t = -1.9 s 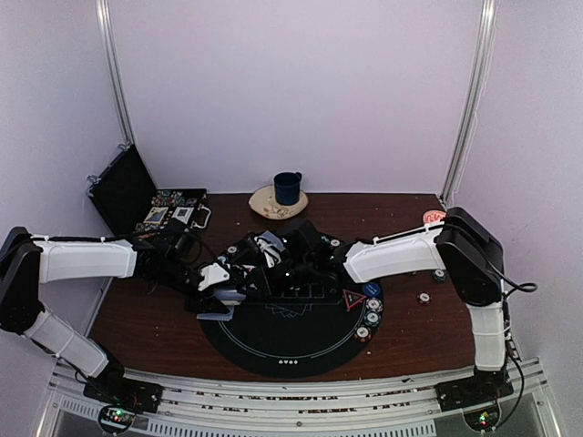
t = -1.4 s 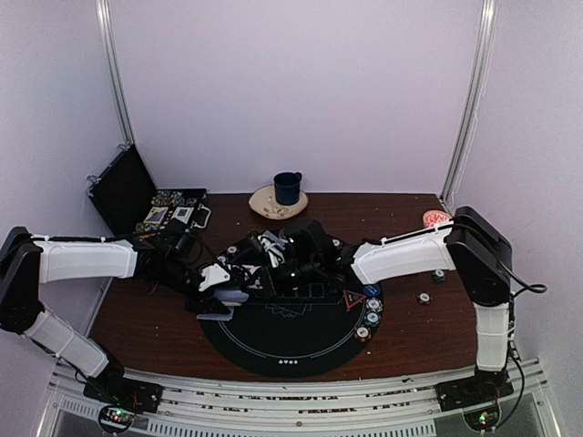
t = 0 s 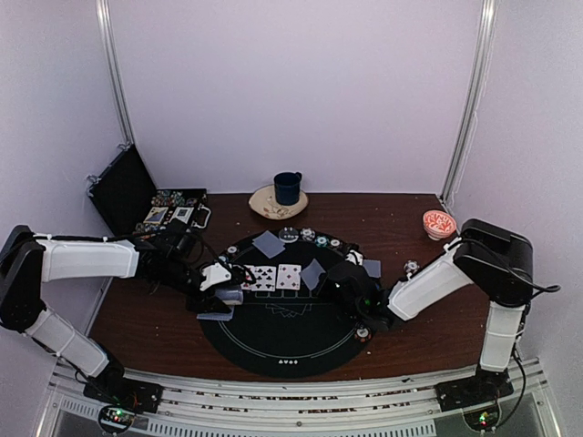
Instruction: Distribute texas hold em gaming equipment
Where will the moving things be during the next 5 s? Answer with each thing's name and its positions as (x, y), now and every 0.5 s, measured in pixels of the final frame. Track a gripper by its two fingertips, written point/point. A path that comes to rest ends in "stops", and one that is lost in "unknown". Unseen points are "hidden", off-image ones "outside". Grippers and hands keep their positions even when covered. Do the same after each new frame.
right gripper: (321, 275)/(322, 279) (311, 276)/(313, 279) (303, 276)/(305, 280) (299, 276)/(301, 279) (295, 275)/(298, 279) (301, 282)/(304, 285) (305, 285)/(308, 288) (306, 286)/(309, 289) (307, 286)/(310, 289) (306, 285)/(310, 290) (302, 285)/(310, 296)

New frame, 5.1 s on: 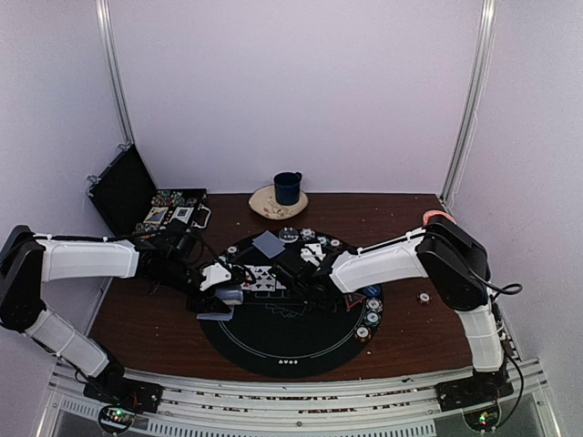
blue-backed playing card: (228, 294) (228, 294) (228, 294) (228, 294) (228, 294) (228, 294) (229, 294) (231, 295) (235, 296) (253, 285) (282, 295)
right gripper: (302, 285)/(310, 297) (296, 285)/(303, 298) (272, 287)/(279, 300) (246, 289)/(253, 302) (230, 290)/(236, 303) (233, 289)/(238, 302) (236, 288)/(240, 301) (239, 289)/(242, 299) (245, 290)/(247, 294) (265, 273)/(267, 277) (295, 267)/(303, 284)

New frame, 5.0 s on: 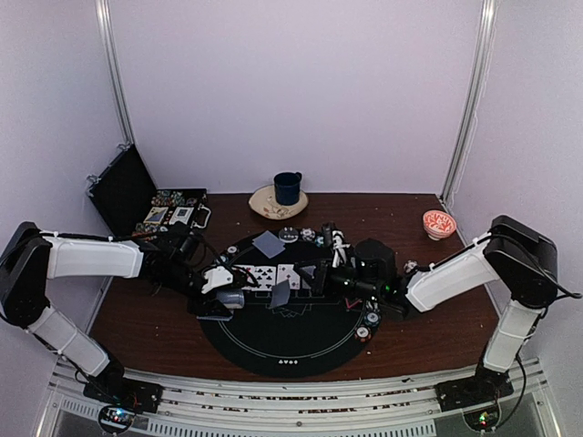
blue-backed playing card: (281, 294) (296, 303) (296, 303) (296, 303) (292, 306) (285, 309) (282, 310) stops
right gripper: (294, 267)/(302, 284) (304, 265)/(312, 283) (291, 281)/(299, 296) (292, 294)/(302, 308) (295, 300)/(309, 314) (294, 304)/(310, 317) (284, 305)/(304, 317) (277, 303)/(297, 315) (281, 303)/(300, 315) stops

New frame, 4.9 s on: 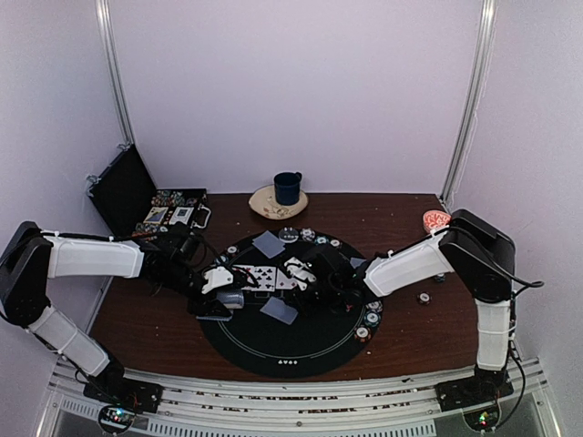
right gripper: (284, 301)/(302, 313) (275, 315)/(291, 330) (265, 328)/(281, 345) (255, 324)/(268, 346) (256, 324)/(267, 345) (267, 330)/(275, 343) (286, 330)/(290, 335) (312, 296)/(315, 299) (330, 288)/(333, 290) stops

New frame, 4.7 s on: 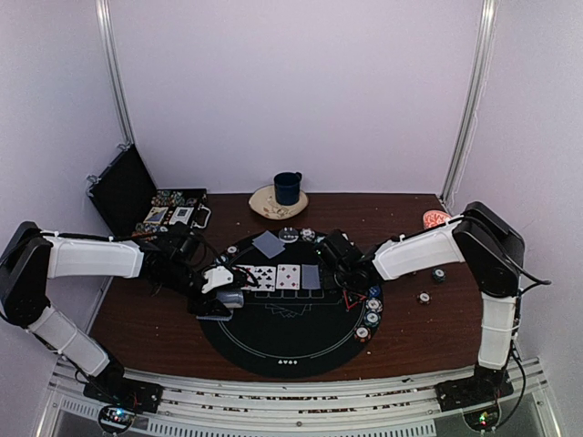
deck of blue-backed cards: (230, 299) (230, 299) (219, 287) (201, 268) (206, 279) (231, 312) (269, 344) (282, 348) stops
left gripper: (243, 287)/(230, 314) (243, 286)/(230, 313) (232, 275)/(219, 302) (214, 256)/(200, 284) (220, 267)/(204, 294) (247, 301)/(228, 326) (289, 337)/(261, 355) (308, 338)/(275, 360) (309, 326)/(274, 354) (265, 272)/(248, 298) (179, 225)/(176, 246)
right gripper: (332, 286)/(336, 290) (326, 283)/(335, 290) (328, 271)/(336, 284) (336, 253)/(340, 273) (345, 249)/(347, 271) (355, 251)/(358, 273) (371, 241)/(372, 265) (373, 240)/(374, 264) (373, 239)/(374, 263) (379, 234)/(379, 258) (416, 231)/(411, 255)

